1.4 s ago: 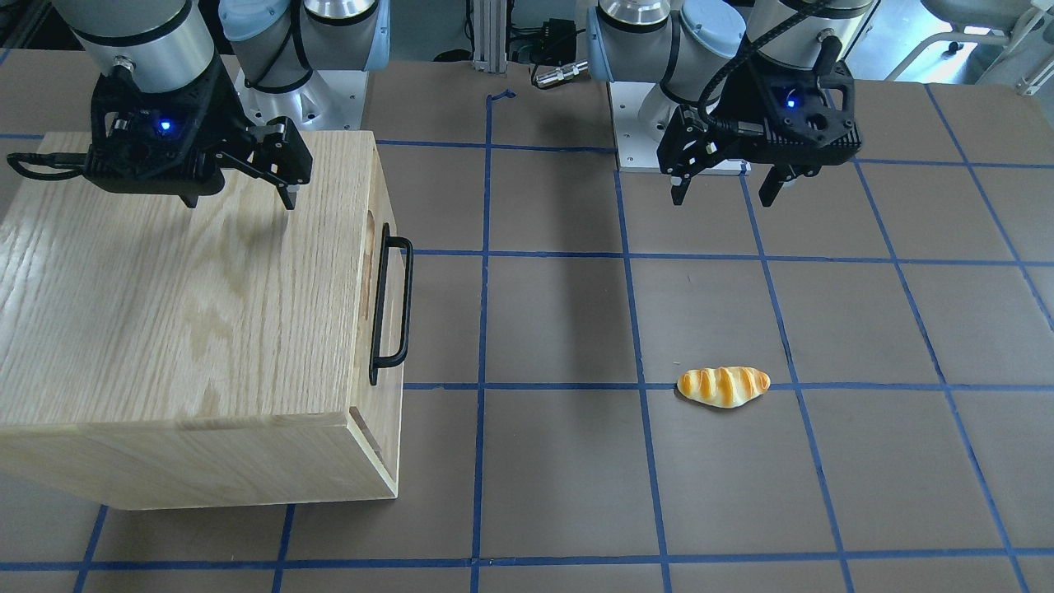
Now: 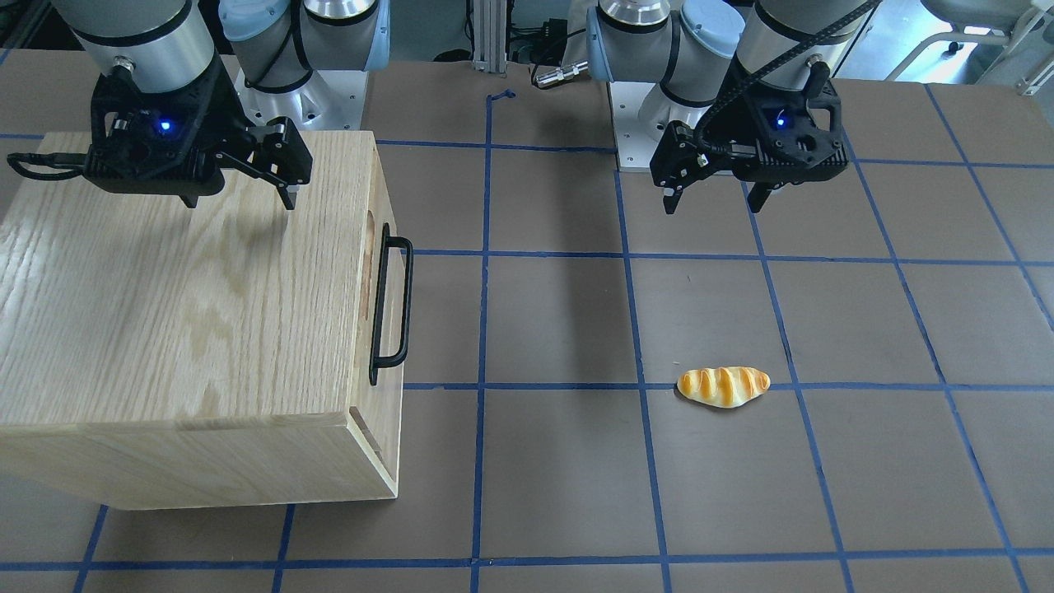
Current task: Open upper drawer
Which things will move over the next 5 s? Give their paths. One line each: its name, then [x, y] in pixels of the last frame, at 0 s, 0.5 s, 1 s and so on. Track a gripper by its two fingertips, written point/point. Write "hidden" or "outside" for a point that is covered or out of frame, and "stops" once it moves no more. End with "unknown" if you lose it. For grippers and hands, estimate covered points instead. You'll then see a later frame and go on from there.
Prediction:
wooden upper drawer with black handle: [376, 296] [376, 296] [376, 296] [376, 296] [376, 296] [376, 296] [376, 296] [377, 296] [383, 296] [390, 296] [397, 297]
robot's left gripper: [748, 207]/[672, 209] [732, 214]/[658, 215] [682, 244]/[610, 244] [582, 281]/[512, 283] [481, 297]/[412, 302] [463, 299]/[394, 304] [463, 305]/[395, 311] [465, 312]/[398, 318] [478, 320]/[410, 326] [496, 327]/[427, 330] [503, 326]/[433, 327]

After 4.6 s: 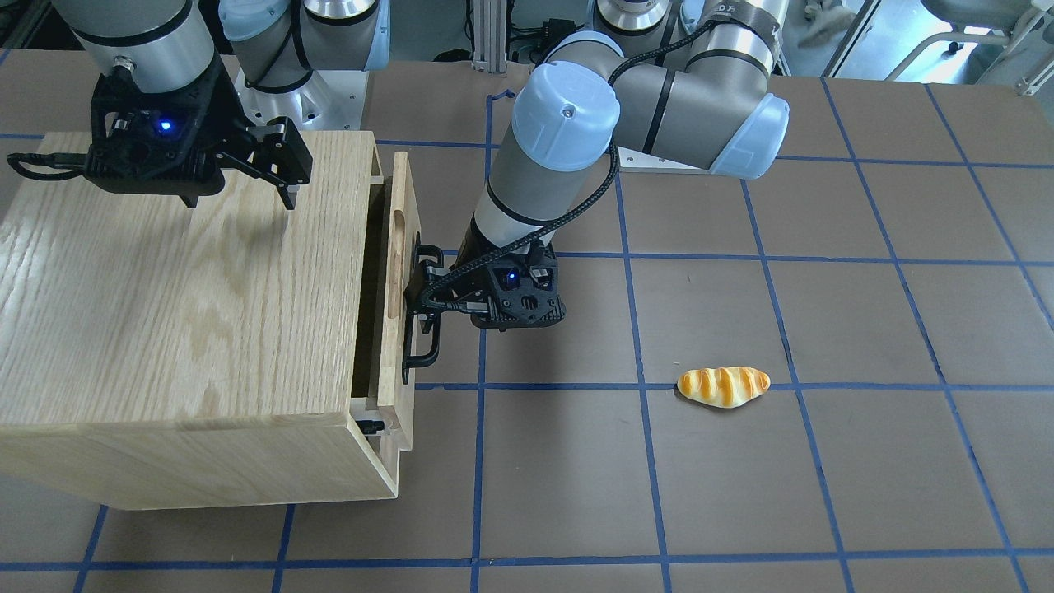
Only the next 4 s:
wooden upper drawer with black handle: [390, 296] [399, 298] [411, 298] [428, 298] [447, 298] [460, 298] [466, 298] stops
robot's left gripper: [498, 326]/[428, 329] [510, 328]/[439, 329] [542, 332]/[472, 332] [583, 336]/[512, 336] [629, 332]/[558, 332] [654, 333]/[583, 333] [672, 320]/[600, 322] [704, 276]/[630, 276] [788, 225]/[710, 224]

